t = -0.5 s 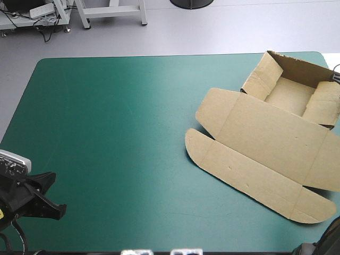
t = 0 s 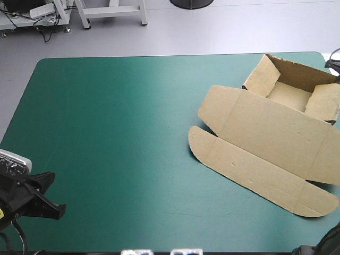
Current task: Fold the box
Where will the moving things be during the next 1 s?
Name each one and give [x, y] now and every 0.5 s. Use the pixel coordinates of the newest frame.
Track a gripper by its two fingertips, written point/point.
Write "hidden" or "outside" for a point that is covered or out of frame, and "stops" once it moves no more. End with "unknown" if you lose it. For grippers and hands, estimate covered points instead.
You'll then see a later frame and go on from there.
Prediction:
left gripper: [65, 210]/[54, 176] [80, 198]/[66, 173] [80, 198]/[67, 173]
right gripper: [325, 66]/[327, 62] [234, 101]/[233, 96] [252, 167]/[250, 162]

